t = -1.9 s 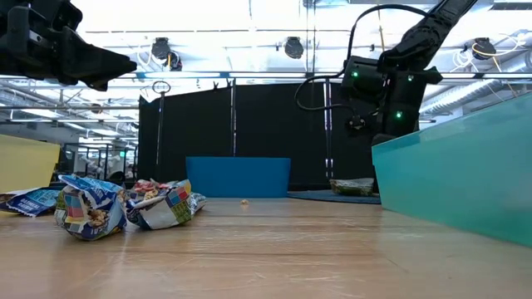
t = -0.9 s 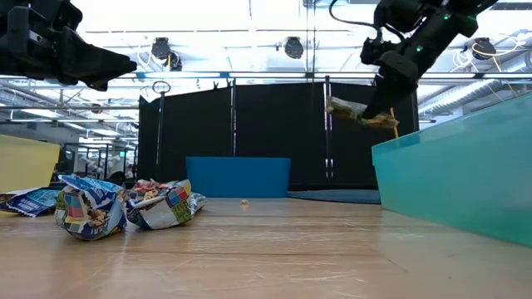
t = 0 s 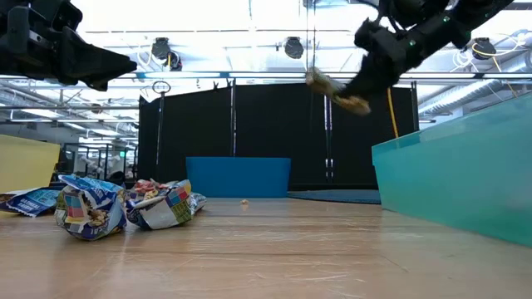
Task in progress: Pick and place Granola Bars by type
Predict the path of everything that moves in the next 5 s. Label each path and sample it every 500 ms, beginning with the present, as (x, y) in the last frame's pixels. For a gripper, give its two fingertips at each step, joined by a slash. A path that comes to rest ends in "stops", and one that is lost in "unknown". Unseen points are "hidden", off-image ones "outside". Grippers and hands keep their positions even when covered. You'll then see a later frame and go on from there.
green and orange granola bar: (338, 91) (334, 70) (355, 35) hidden hidden (510, 12) (506, 37) (498, 79) (494, 104) hidden hidden
robot's right gripper: (342, 95)/(342, 95) (335, 59)/(335, 59) (348, 42)/(348, 42) outside outside outside outside outside outside outside (449, 55)/(432, 64)

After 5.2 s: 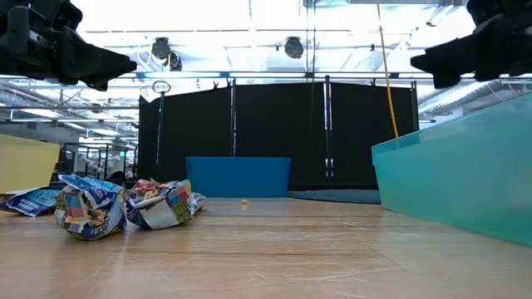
robot's left gripper: (137, 63)/(131, 59) (137, 63)/(131, 59) (137, 63)/(131, 59) (137, 63)/(131, 59) (137, 63)/(131, 59) (137, 47)/(131, 39) (142, 52)/(140, 46) (134, 89)/(140, 83) (125, 147)/(148, 142) (132, 181)/(157, 180) (131, 190)/(156, 191)
robot's right gripper: (427, 55)/(415, 62) (409, 58)/(399, 64) (409, 53)/(401, 57) (407, 70)/(401, 74) stops

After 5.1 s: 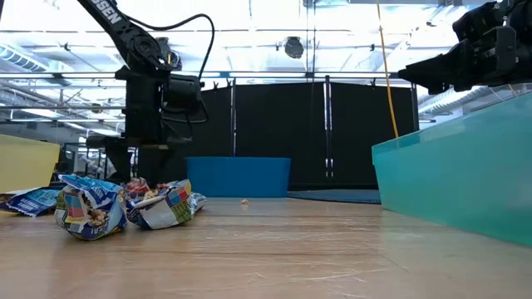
red and white granola bar: (138, 187) (140, 189) (126, 188) (123, 188) (128, 186) (158, 153) (208, 119) (228, 131) (229, 148) (229, 149) hidden
robot's left gripper: (129, 190)/(154, 191) (119, 189)/(147, 188) (107, 185)/(135, 188) (107, 194)/(123, 196) (126, 194)/(127, 194) (151, 156)/(151, 156) (227, 101)/(227, 101) (234, 131)/(234, 131) (235, 147)/(237, 146) (234, 147)/(238, 145) (219, 141)/(229, 137)

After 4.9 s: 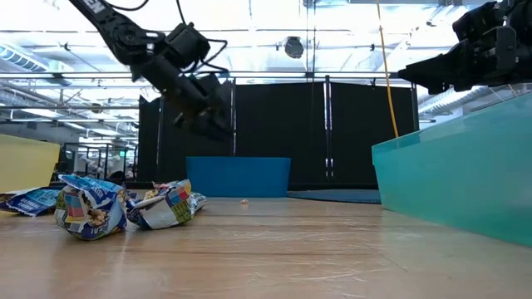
light blue granola bar: (170, 189) (170, 189) (170, 189) (170, 189) (170, 189) (170, 189) (170, 189) (171, 174) (171, 156) (197, 128) (217, 110)
blue plastic bin: (238, 177) (238, 177) (238, 177) (240, 176) (236, 169) (234, 163) (242, 175) stops
robot's left gripper: (227, 139)/(235, 135) (172, 159)/(185, 157) (161, 174)/(174, 174) (164, 194)/(178, 193) (156, 195)/(170, 196) (149, 196)/(163, 197) (150, 196)/(153, 197) (146, 186)/(146, 186) (155, 143)/(155, 143) (190, 110)/(190, 110) (210, 87)/(210, 87)

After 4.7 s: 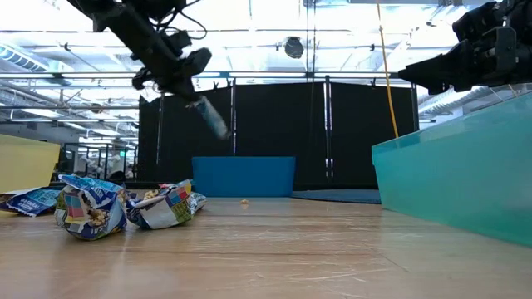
light blue granola bar: (210, 117) (220, 106) (233, 94) (246, 82) (248, 136) (249, 152) (250, 154) (250, 152) (247, 150) hidden hidden
robot's left gripper: (200, 99)/(200, 99) (212, 86)/(212, 86) (231, 58)/(231, 58) (234, 64)/(234, 64) (243, 124)/(243, 124) (250, 137)/(250, 137) (249, 137)/(252, 136) (252, 134)/(254, 133) (253, 132)/(256, 131) (257, 127)/(260, 126) (218, 132)/(221, 130)

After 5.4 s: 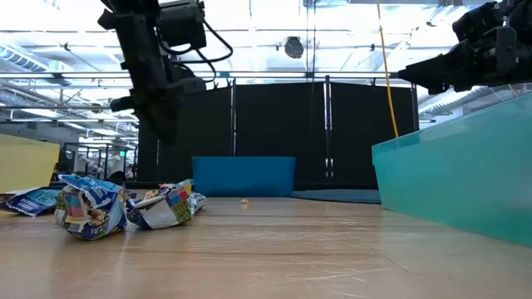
blue and orange granola bar: (175, 188) (175, 188) (175, 188) (176, 187) (176, 187) (176, 187) (173, 171) (169, 151) (182, 130) (210, 109) (226, 97)
robot's left gripper: (174, 146)/(178, 146) (166, 163)/(178, 162) (164, 164)/(183, 162) (166, 182)/(185, 181) (167, 197)/(186, 197) (172, 192)/(179, 192) (167, 186)/(168, 186) (159, 154)/(161, 154) (192, 129)/(193, 129) (234, 94)/(235, 93) (235, 97)/(236, 97)

